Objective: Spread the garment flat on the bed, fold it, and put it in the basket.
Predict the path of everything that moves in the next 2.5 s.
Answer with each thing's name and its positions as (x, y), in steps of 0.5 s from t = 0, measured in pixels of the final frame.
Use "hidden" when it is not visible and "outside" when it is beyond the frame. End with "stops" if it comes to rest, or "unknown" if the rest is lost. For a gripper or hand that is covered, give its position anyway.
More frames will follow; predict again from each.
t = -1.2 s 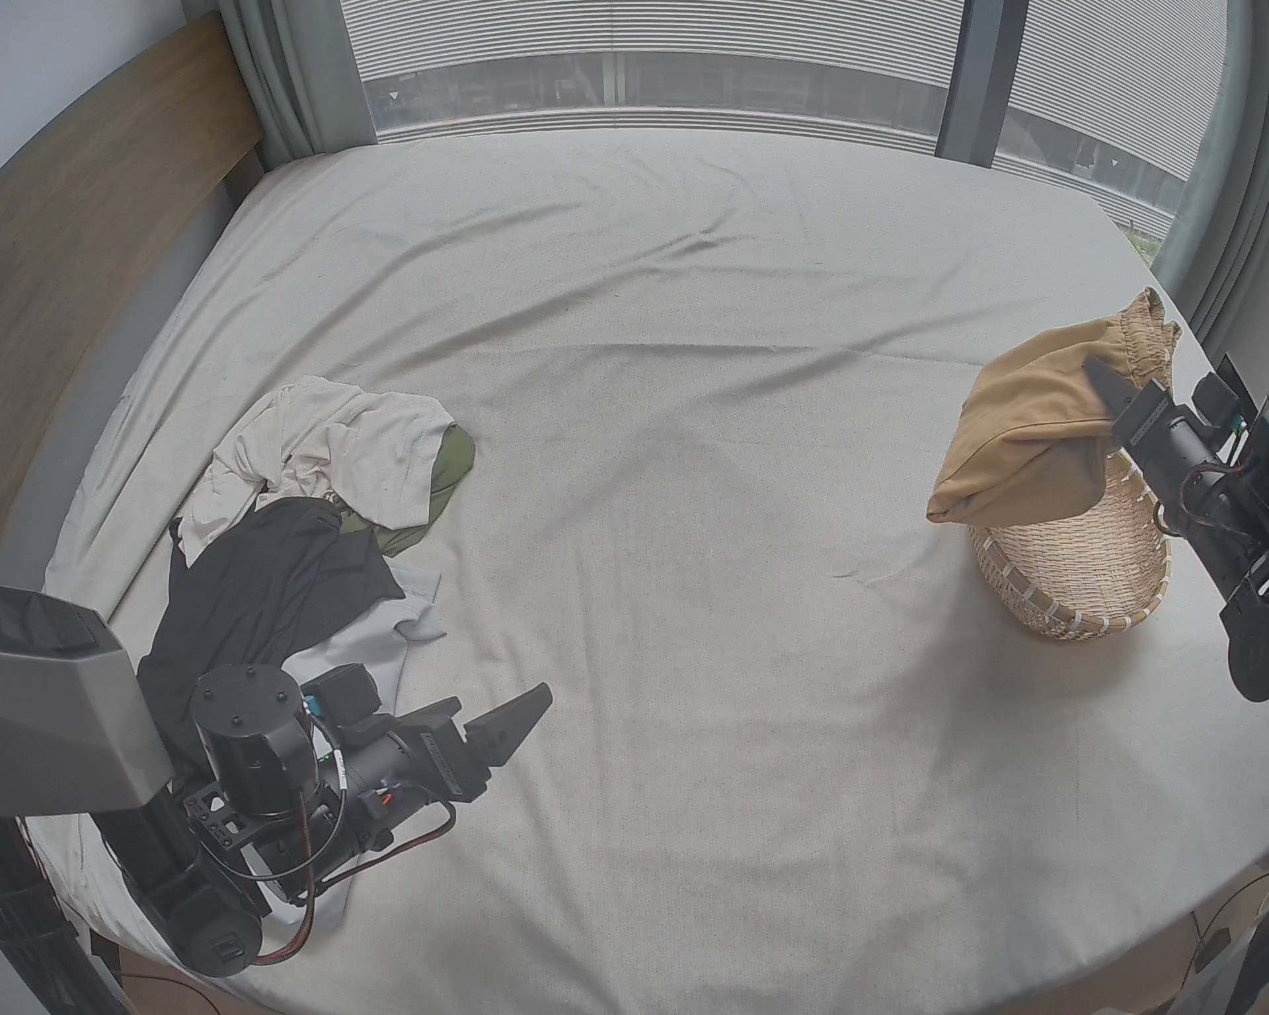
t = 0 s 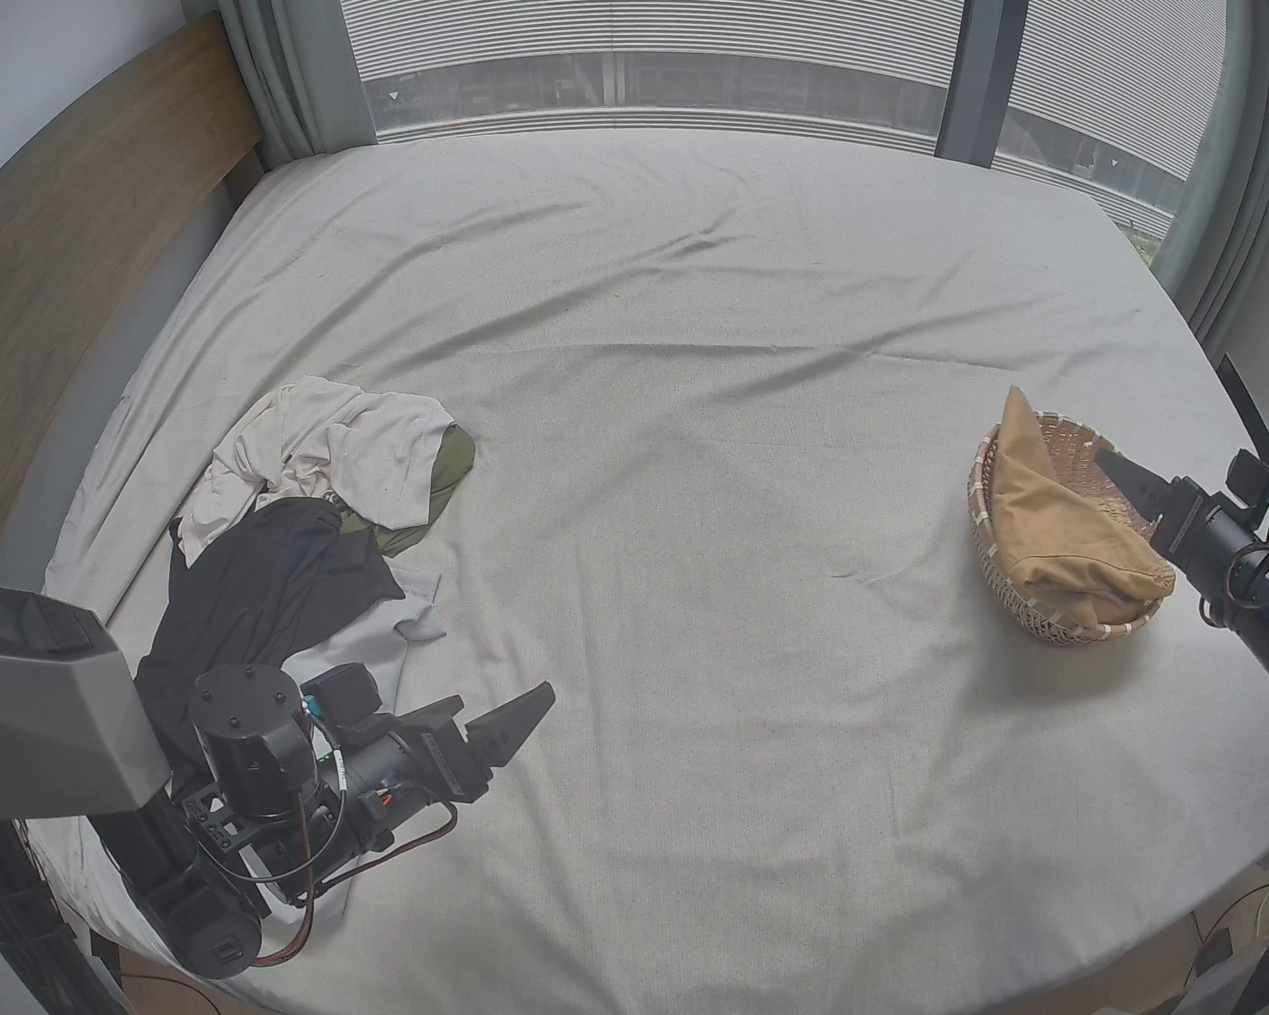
robot's left gripper: (480, 709) (408, 692) (274, 765) (157, 891) (118, 911) (81, 892)
robot's right gripper: (1139, 484) (1067, 645) (1164, 781) (1202, 860) (1240, 840) (1241, 845)

